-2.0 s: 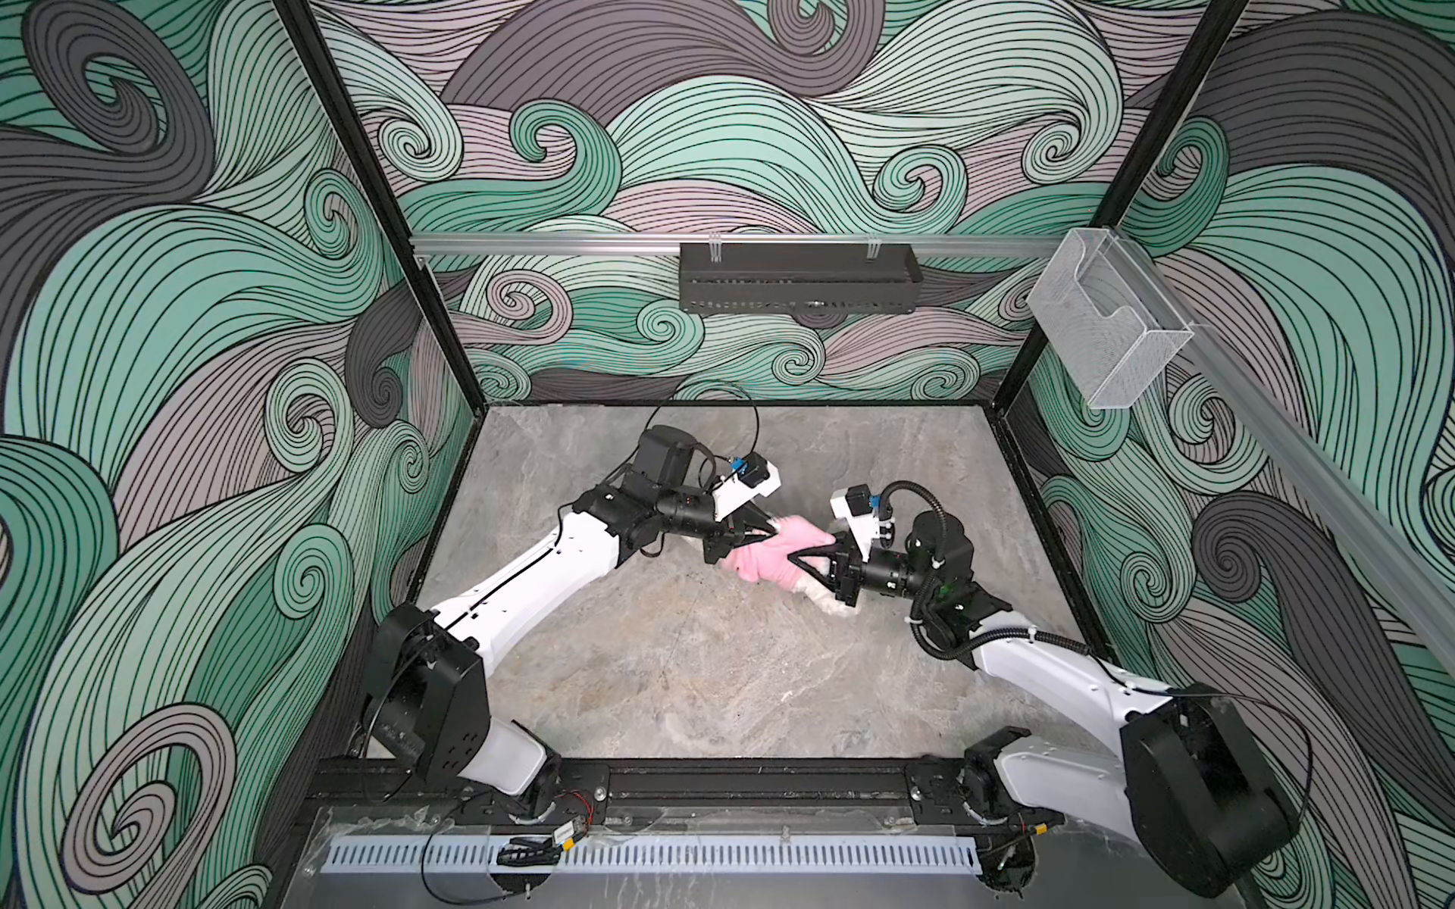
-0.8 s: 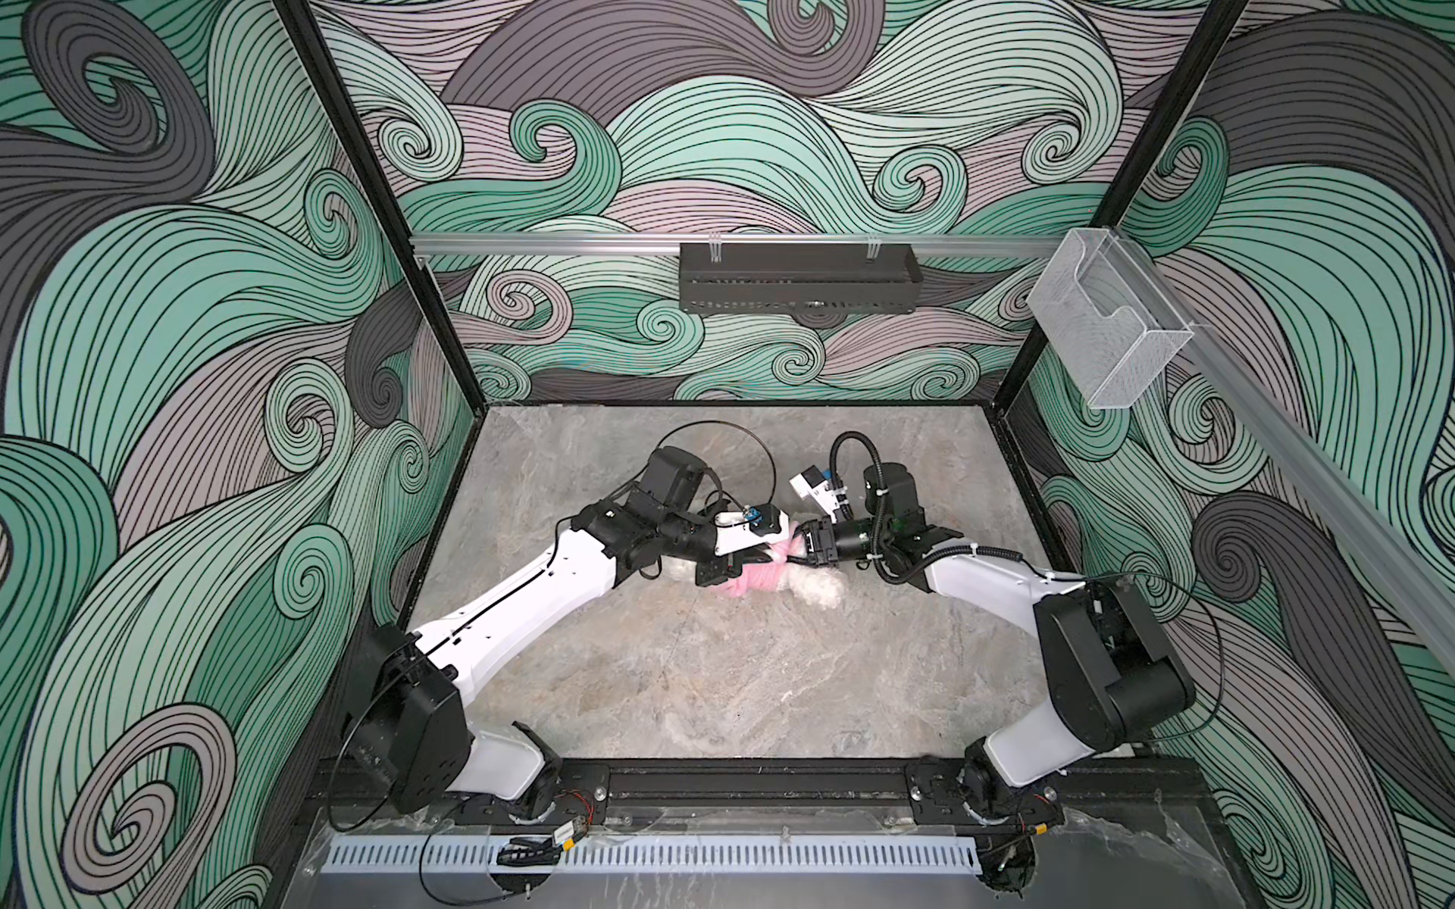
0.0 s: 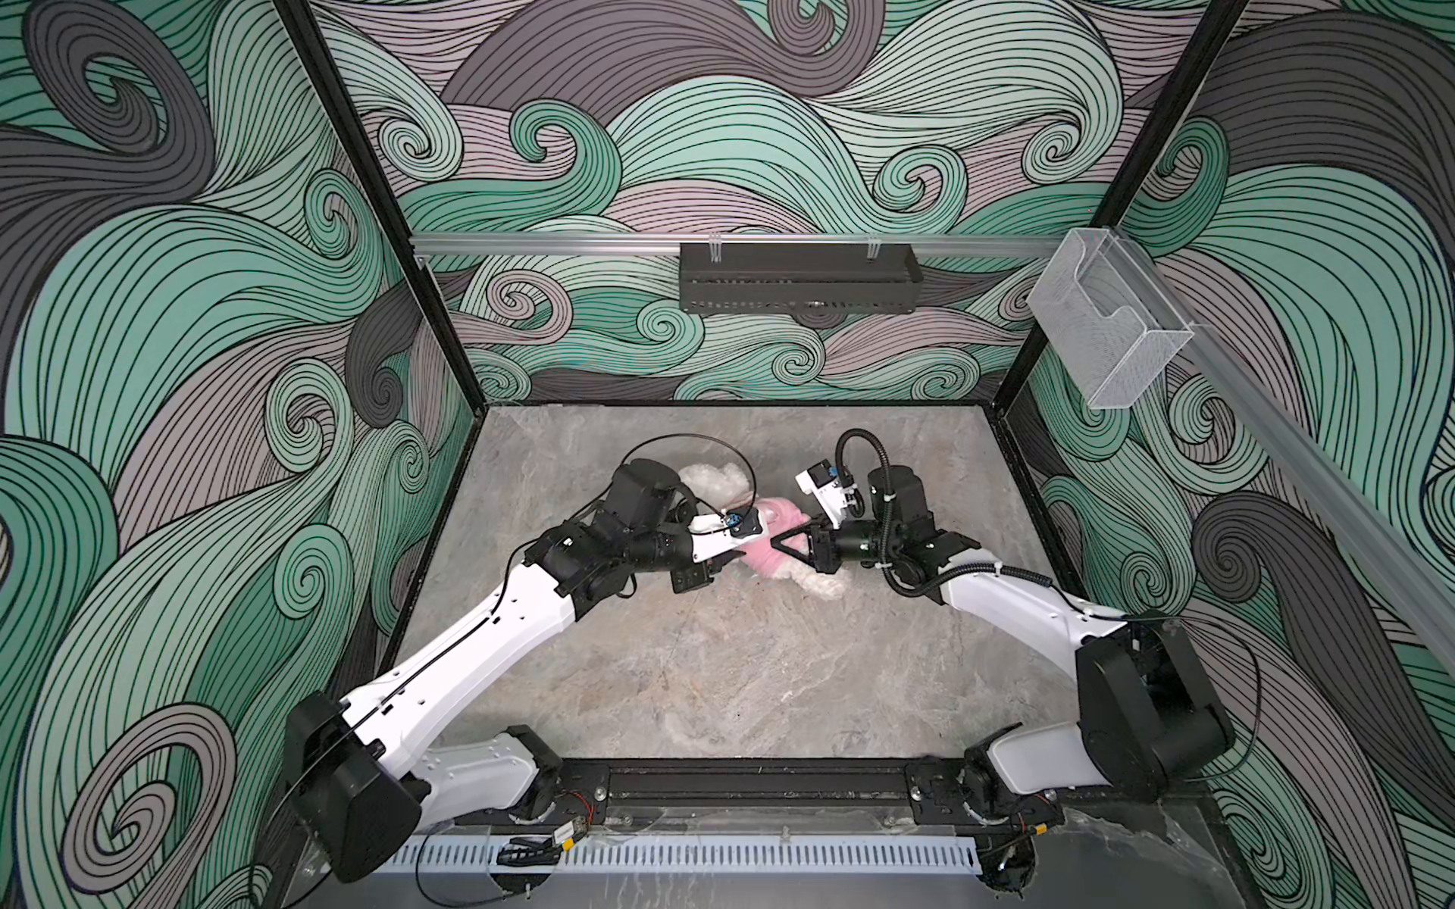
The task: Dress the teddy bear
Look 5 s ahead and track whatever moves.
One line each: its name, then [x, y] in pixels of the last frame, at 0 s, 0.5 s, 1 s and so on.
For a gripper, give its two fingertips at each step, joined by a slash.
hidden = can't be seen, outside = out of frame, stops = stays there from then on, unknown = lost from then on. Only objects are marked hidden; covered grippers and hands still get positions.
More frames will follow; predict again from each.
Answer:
robot's left gripper: [740, 539]/[743, 553] [759, 518]/[760, 528] [759, 517]/[760, 529] [769, 505]/[771, 527] [780, 525]/[780, 527] [755, 512]/[755, 513] [746, 534]/[747, 535] [744, 518]/[749, 537] [761, 541]/[762, 552] [763, 520]/[765, 539] [765, 519]/[766, 530]

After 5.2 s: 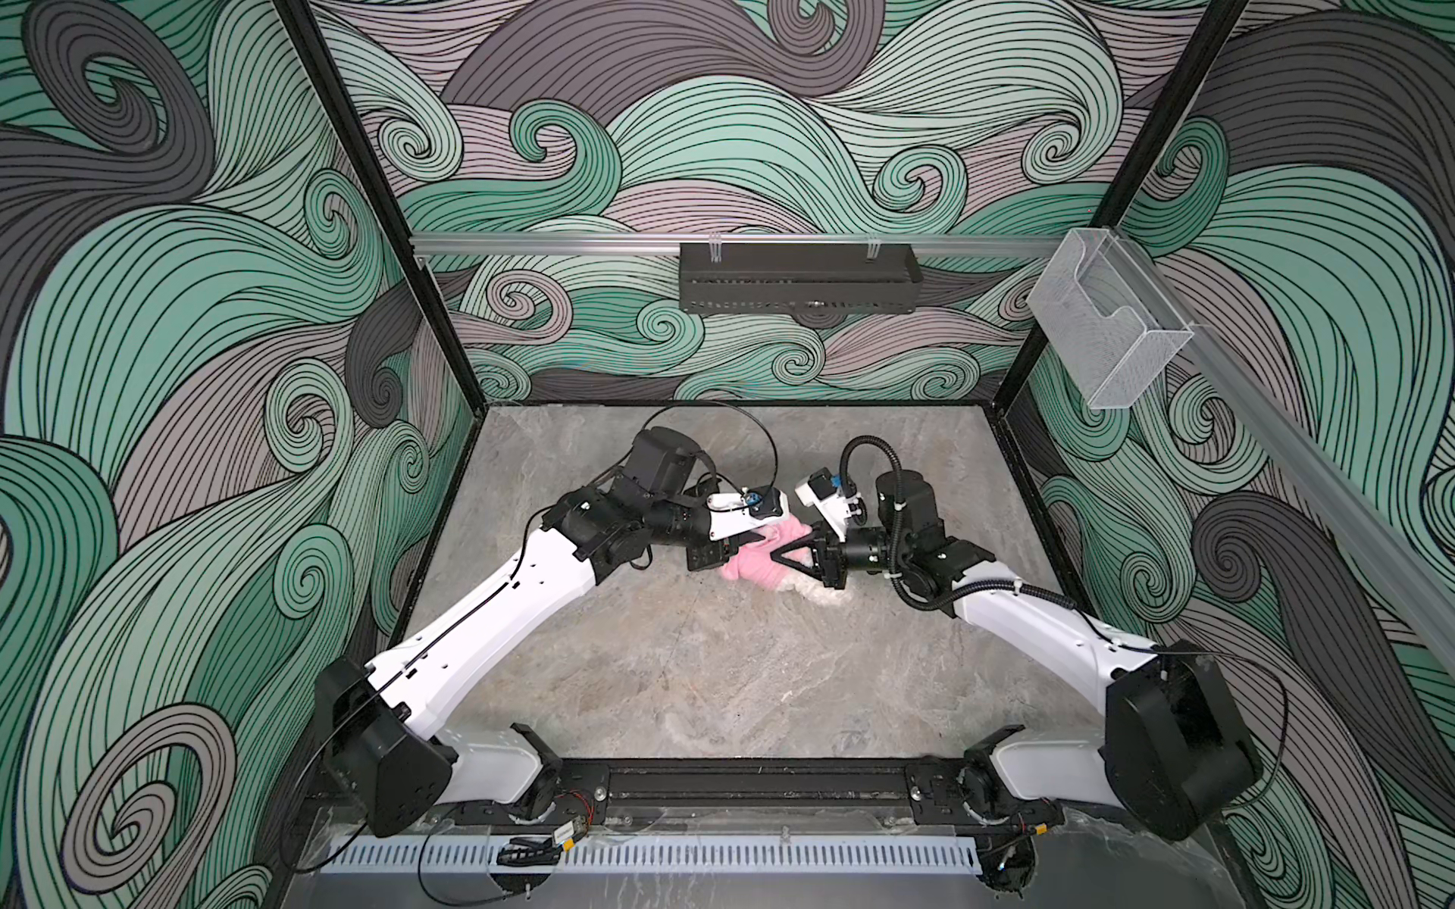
white teddy bear: [764, 548] [764, 548] [761, 548] [759, 550] [757, 550] [757, 550] [753, 551] [740, 556] [733, 556] [732, 548] [729, 543]
pink teddy shirt: [766, 552] [766, 552] [763, 552] [759, 552] [757, 552] [760, 552] [757, 553] [742, 555] [732, 554] [729, 546] [724, 542]
robot's left gripper: [761, 525]/[763, 538] [761, 529]/[762, 540] [763, 514]/[765, 529] [765, 507]/[768, 528] [764, 509]/[768, 539] [773, 542]/[774, 556] [760, 525]/[761, 527] [743, 517]/[744, 518] [739, 515]/[740, 516] [743, 514]/[744, 515] [747, 507]/[748, 507]
robot's right gripper: [772, 554]/[774, 550] [772, 553]/[773, 549] [770, 554]/[772, 550] [768, 558]/[769, 554] [766, 563]/[767, 559] [765, 567]/[766, 563] [773, 550]/[779, 537] [792, 562]/[815, 515] [812, 564]/[843, 535] [775, 568]/[800, 537] [749, 563]/[765, 526]

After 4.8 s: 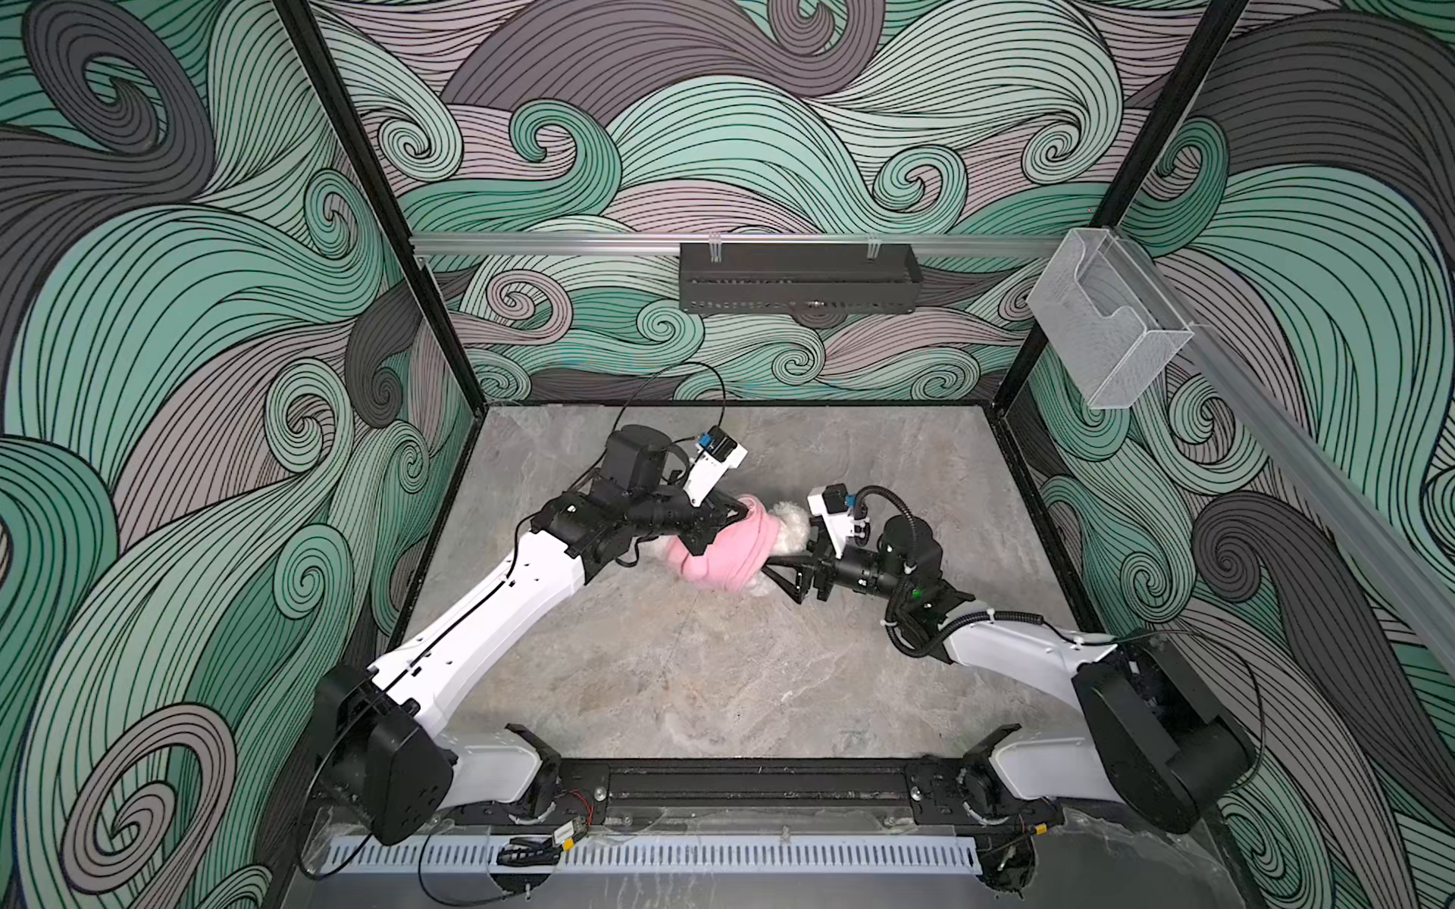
pink teddy shirt: [723, 543] [726, 540] [733, 551] [741, 571] [743, 572] [743, 570] [744, 571] [745, 564] stops
robot's left gripper: [745, 511]/[746, 512] [750, 502]/[751, 503] [733, 509]/[745, 524] [730, 545]/[731, 549] [741, 551]/[742, 561] [746, 531]/[750, 554] [761, 542]/[763, 567] [762, 545]/[763, 547] [745, 510]/[745, 511] [720, 506]/[721, 507] [743, 527]/[752, 542]
robot's right gripper: [757, 561]/[778, 530] [744, 551]/[753, 522] [766, 544]/[767, 538] [770, 572]/[771, 564] [766, 572]/[767, 563] [765, 569]/[766, 560] [764, 568]/[765, 561] [765, 555]/[767, 547] [783, 533]/[787, 526] [781, 530]/[785, 525] [769, 539]/[772, 534]

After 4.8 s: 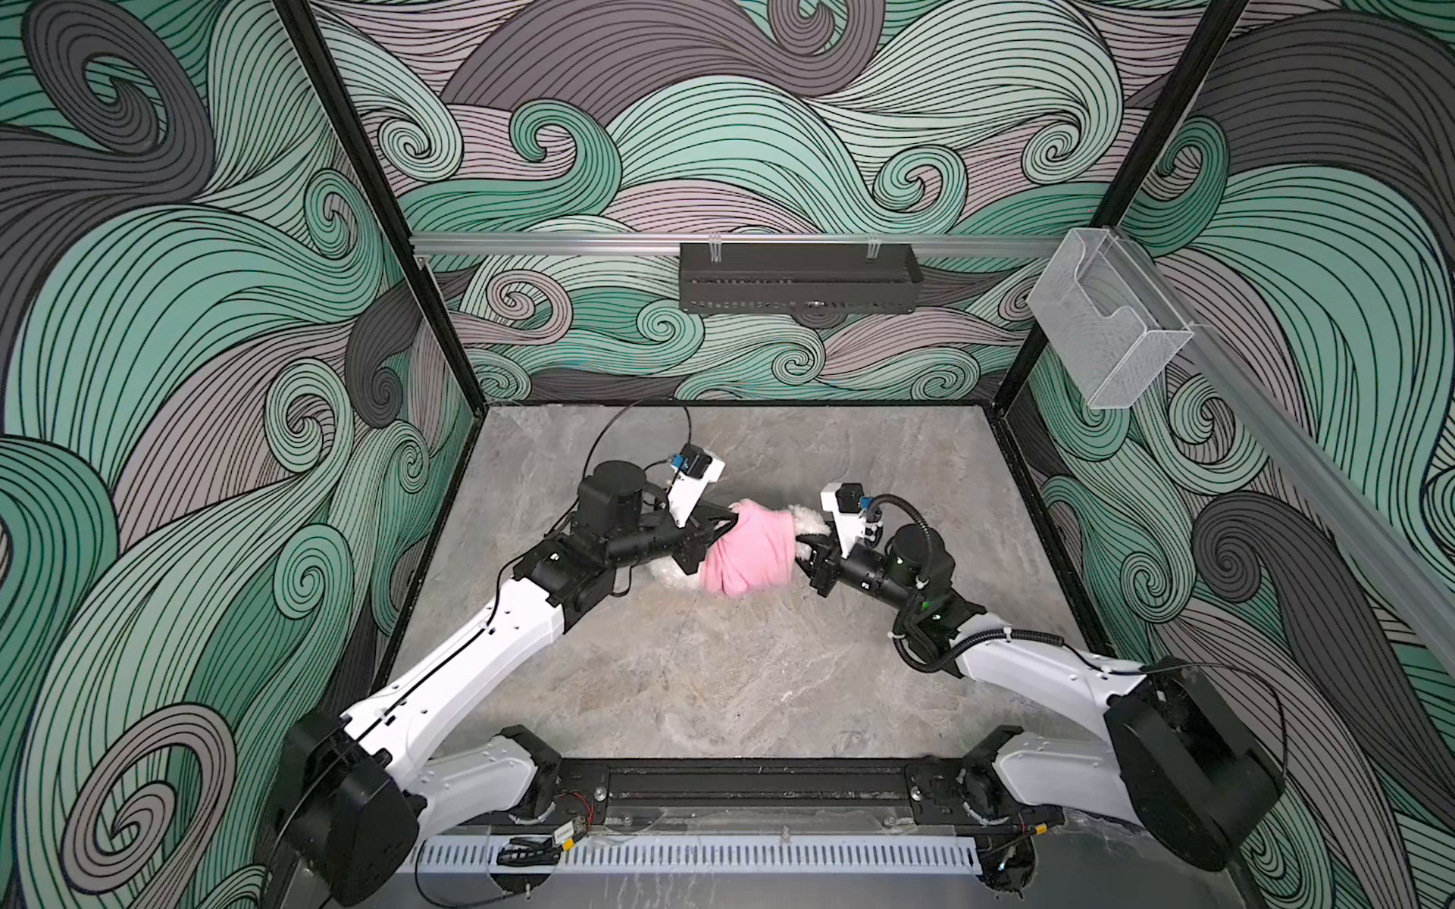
pink teddy shirt: [746, 550] [741, 560] [739, 568] [737, 569] [737, 568] [742, 560] [746, 548] [746, 557] [742, 569] [736, 576] [732, 577]
robot's left gripper: [737, 517]/[738, 518] [727, 529]/[737, 553] [729, 533]/[732, 540] [735, 536]/[738, 550] [746, 531]/[751, 551] [756, 552]/[757, 553] [740, 513]/[741, 514] [733, 523]/[733, 524] [724, 533]/[724, 535] [725, 543]/[726, 544] [727, 545]/[727, 546]
robot's right gripper: [777, 532]/[781, 527] [768, 550]/[770, 544] [768, 558]/[770, 551] [767, 559]/[770, 552] [762, 558]/[765, 551] [759, 543]/[762, 538] [785, 524]/[790, 520] [782, 539]/[787, 536] [780, 553]/[804, 536] [793, 556]/[824, 525] [777, 541]/[803, 508]

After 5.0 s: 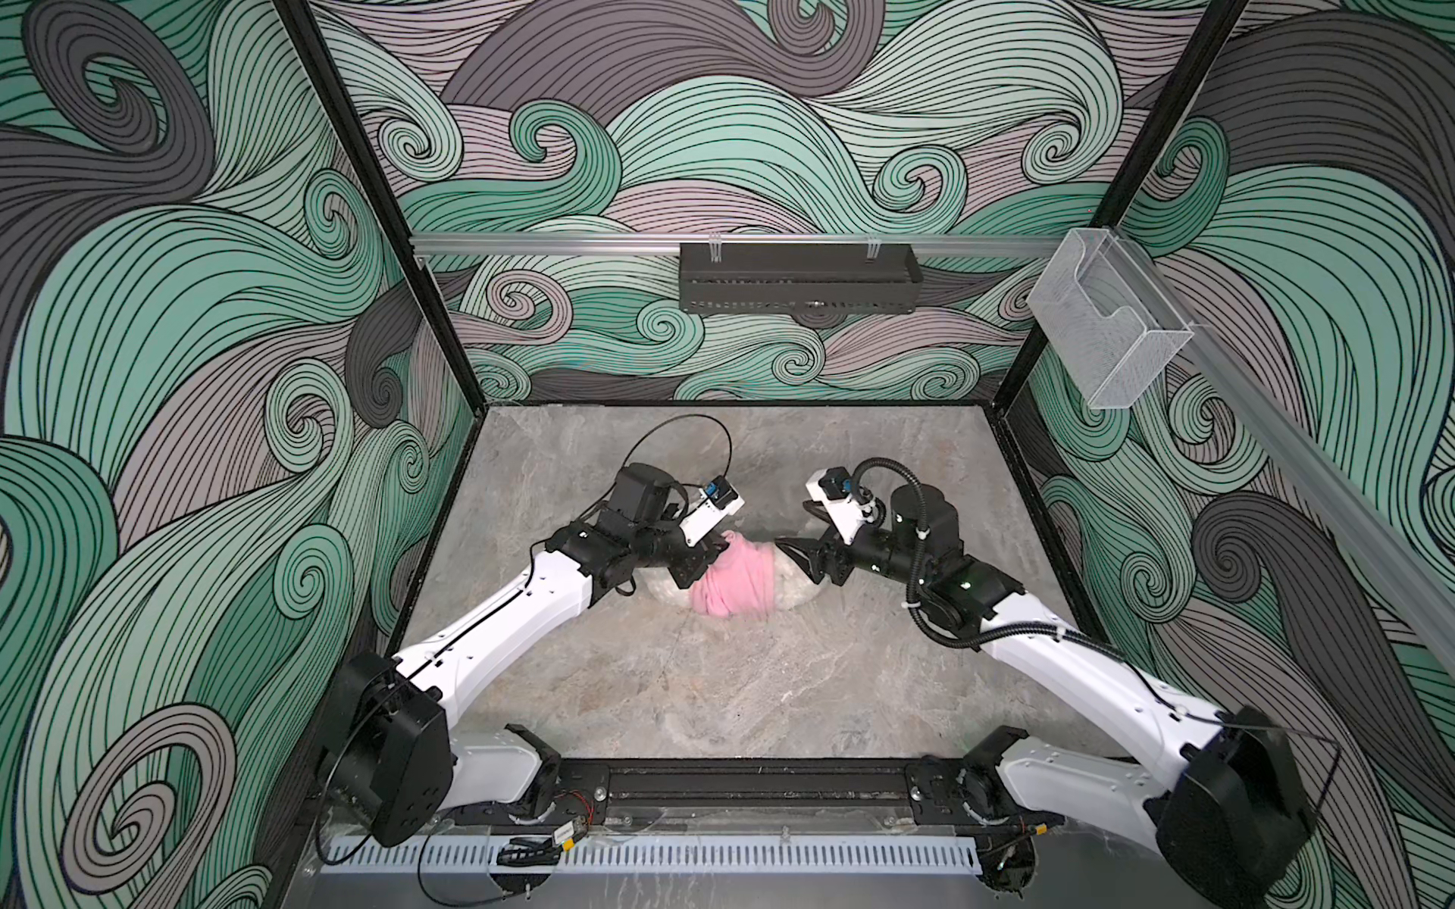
white teddy bear: [732, 575] [730, 575] [728, 583] [723, 585] [722, 587] [724, 589] [719, 602] [707, 633] [708, 644] [711, 623] [714, 603]
pink teddy shirt: [732, 577] [730, 577] [730, 585] [727, 589] [725, 591] [729, 592] [722, 603] [703, 630] [708, 639] [711, 617] [714, 595]
robot's left gripper: [727, 545]/[727, 546] [727, 548]/[727, 549] [717, 559]/[718, 560] [715, 553]/[721, 558] [730, 544]/[745, 572] [749, 552]/[749, 553] [731, 540]/[734, 542] [667, 557]/[718, 587] [630, 648]/[682, 646] [680, 615]/[683, 615] [668, 565]/[671, 565]
robot's right gripper: [777, 541]/[803, 508] [743, 555]/[744, 555] [755, 565]/[755, 564] [747, 567]/[748, 566] [746, 571]/[747, 570] [749, 575]/[749, 575] [756, 579]/[771, 566] [730, 611]/[737, 603] [740, 656]/[750, 642] [760, 541]/[795, 522] [731, 559]/[760, 544]

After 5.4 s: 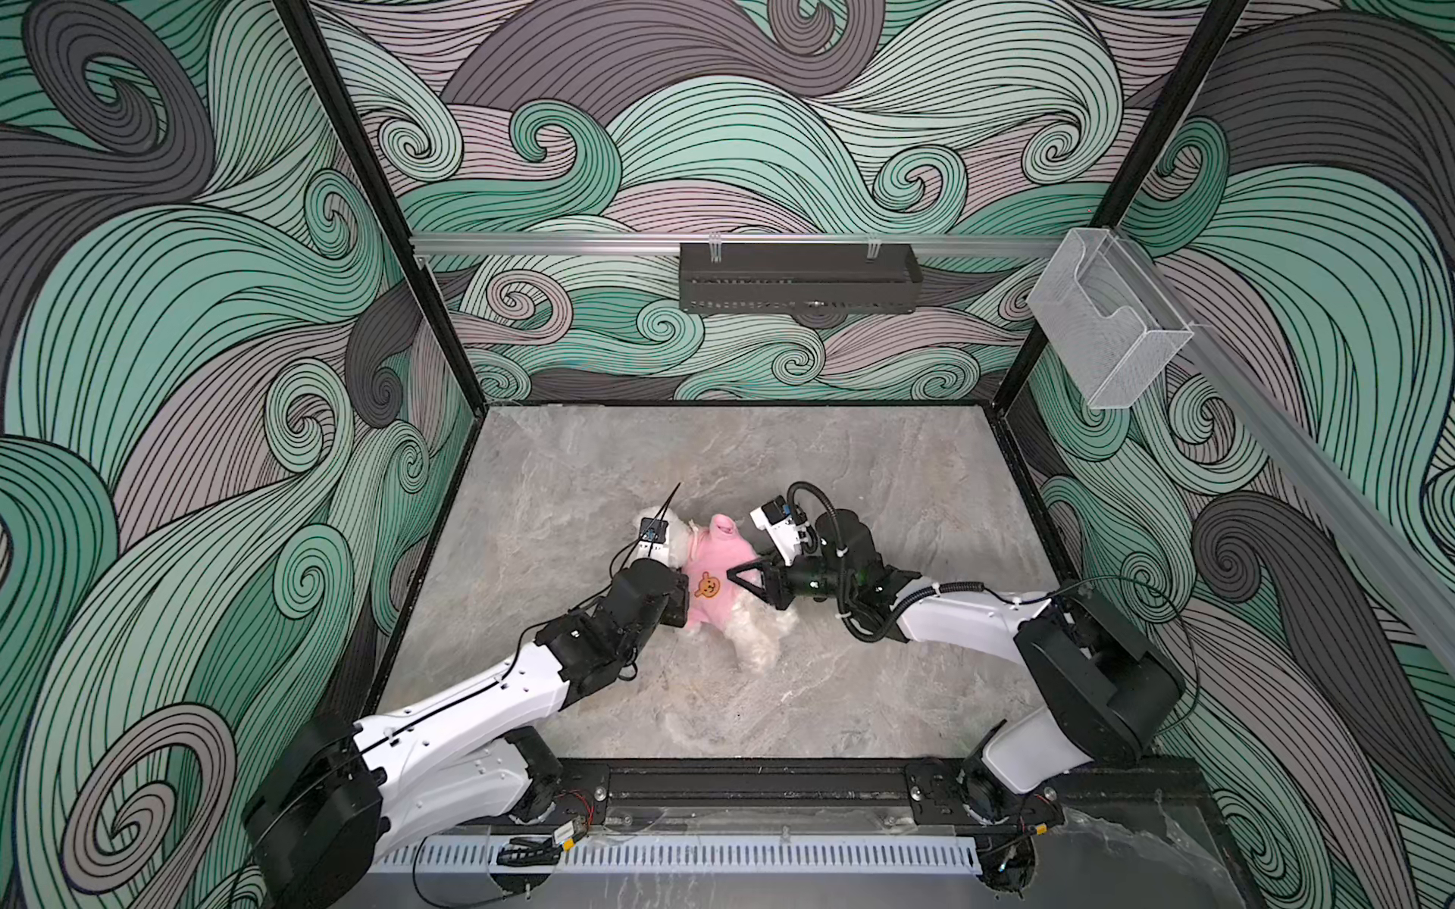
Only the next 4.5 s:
pink teddy shirt: [716, 577] [724, 589] [730, 598] [730, 601] [730, 602] [729, 602] [729, 597] [733, 583] [738, 569] [741, 557]
robot's left gripper: [672, 566]/[675, 566] [636, 544]/[670, 556] [717, 574]/[721, 583] [728, 580]/[729, 589] [733, 569]/[735, 580] [739, 574]/[741, 594] [752, 572]/[753, 591] [754, 556]/[754, 557] [737, 523]/[737, 524] [724, 524]/[725, 524]
robot's right gripper: [729, 574]/[735, 568] [756, 583]/[759, 576] [749, 596]/[751, 589] [747, 596]/[749, 589] [747, 598]/[749, 591] [746, 600]/[748, 593] [742, 597]/[744, 591] [753, 571]/[756, 565] [764, 556]/[768, 551] [759, 552]/[763, 548]

